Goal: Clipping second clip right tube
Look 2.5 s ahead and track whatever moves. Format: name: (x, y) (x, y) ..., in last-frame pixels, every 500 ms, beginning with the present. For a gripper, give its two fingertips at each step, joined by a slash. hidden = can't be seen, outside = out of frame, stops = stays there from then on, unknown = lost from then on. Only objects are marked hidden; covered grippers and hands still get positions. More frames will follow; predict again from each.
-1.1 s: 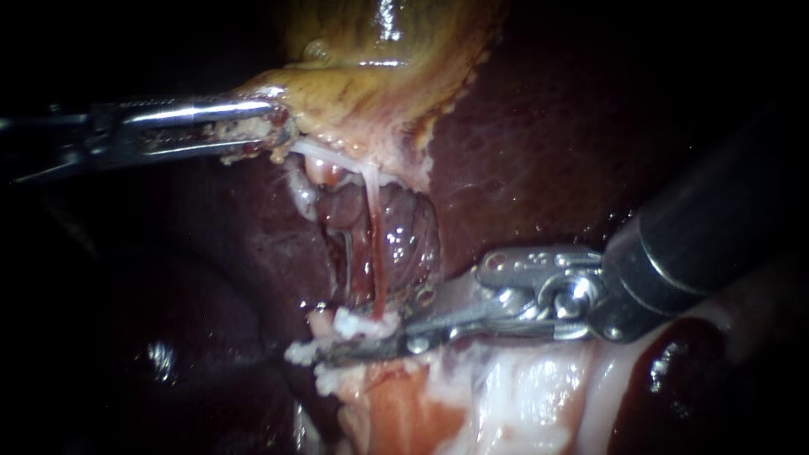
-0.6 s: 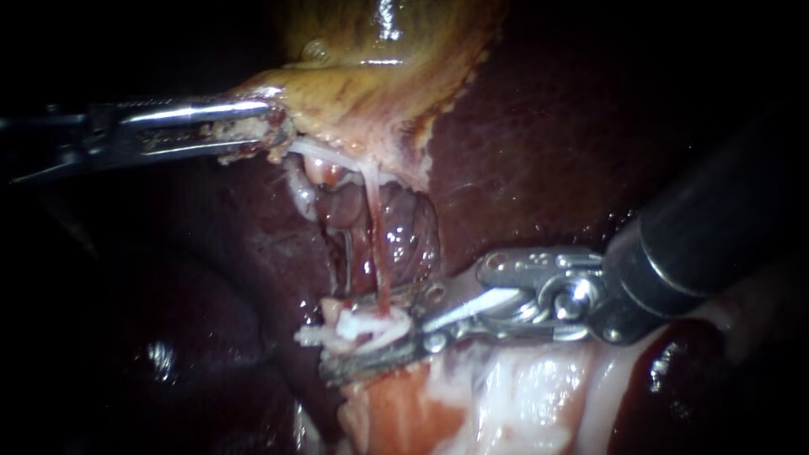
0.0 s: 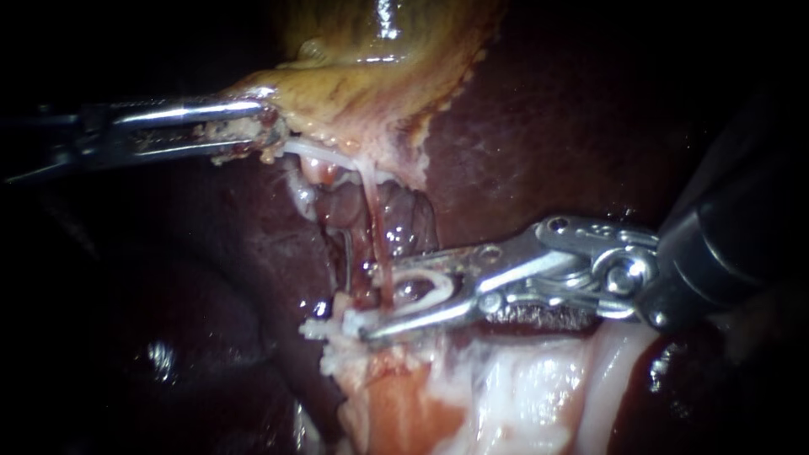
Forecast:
white surgical clip: (407, 297) (378, 312) (366, 339) (365, 344) (369, 341) (377, 346)
thin pink tissue tube: (379, 243) (366, 247) (357, 258) (360, 261) (367, 261) (372, 263)
right gripper: (353, 283)/(362, 336) (327, 292)/(332, 355) (314, 312)/(316, 387) (310, 333)/(308, 383) (313, 349)/(310, 375) (320, 363)/(317, 383)

